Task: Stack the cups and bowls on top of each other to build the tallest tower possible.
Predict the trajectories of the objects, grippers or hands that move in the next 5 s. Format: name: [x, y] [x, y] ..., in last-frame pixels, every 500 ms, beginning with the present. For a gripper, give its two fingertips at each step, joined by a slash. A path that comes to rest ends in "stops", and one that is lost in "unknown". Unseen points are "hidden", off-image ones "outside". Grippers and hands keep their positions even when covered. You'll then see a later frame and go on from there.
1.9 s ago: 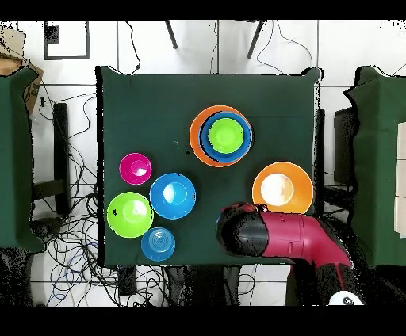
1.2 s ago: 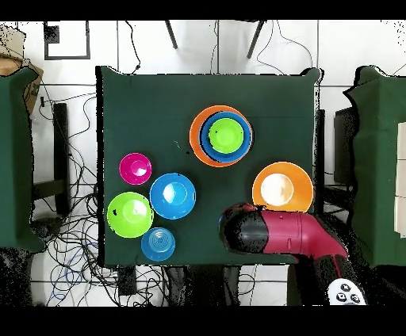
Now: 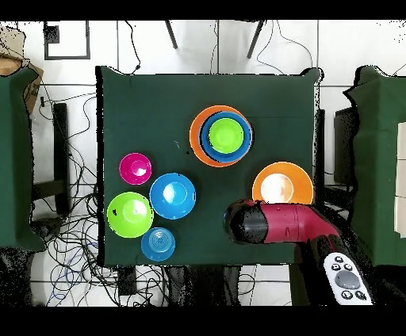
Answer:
robot gripper: [240, 211]/[256, 207] [242, 208]/[257, 204] [242, 205]/[257, 201] [243, 203]/[257, 199] [244, 202]/[258, 198] [244, 201]/[258, 196] [245, 199]/[258, 194] [247, 199]/[260, 194] [248, 201]/[261, 196] stops

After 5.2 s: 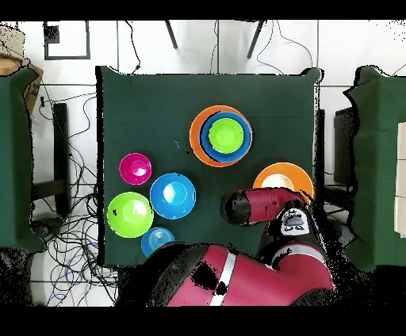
light orange bowl: [284, 192] [282, 193] [281, 193] [283, 194] [283, 195] [283, 193] [284, 194] [285, 196] [290, 199] [297, 204] [302, 209]
robot gripper: [247, 204]/[260, 199] [249, 204]/[256, 201] [250, 204]/[254, 202] [253, 204]/[256, 203] [254, 205]/[257, 204] [253, 203]/[256, 202] [253, 205]/[256, 203] [253, 207]/[257, 206] [256, 211]/[259, 210] [260, 216]/[264, 215] [262, 221]/[266, 220]

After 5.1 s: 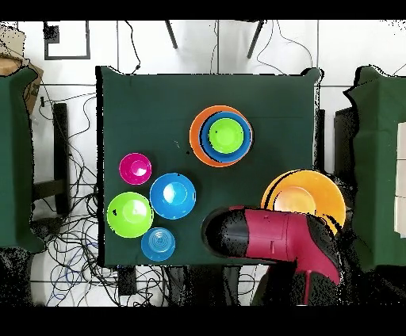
light orange bowl: [303, 210] [289, 198] [277, 188] [271, 175] [267, 158] [260, 145] [250, 139] [242, 142] [242, 142] [243, 140] [243, 135]
robot gripper: [262, 223]/[266, 221] [248, 212]/[252, 210] [235, 202]/[239, 201] [228, 191]/[232, 189] [225, 176]/[229, 174] [219, 165]/[223, 163] [210, 159]/[215, 157] [204, 160]/[209, 159] [204, 161]/[208, 159] [204, 159]/[208, 157] [204, 154]/[208, 152]

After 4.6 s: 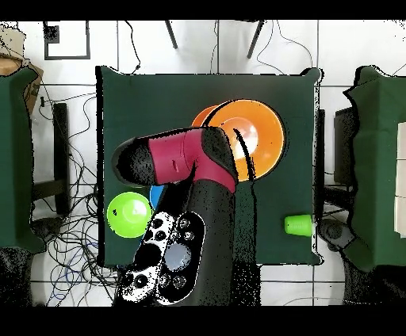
light orange bowl: [243, 140] [243, 134] [244, 127] [241, 120] [238, 114] [233, 115] [231, 113] [233, 113] [234, 114] [231, 117] [230, 120]
robot gripper: [204, 158]/[208, 157] [204, 153]/[208, 151] [203, 146]/[208, 144] [201, 138]/[206, 136] [199, 132]/[203, 130] [194, 132]/[198, 130] [192, 130]/[196, 128] [193, 129]/[198, 127] [194, 130]/[199, 128] [193, 132]/[197, 131] [192, 135]/[197, 133]

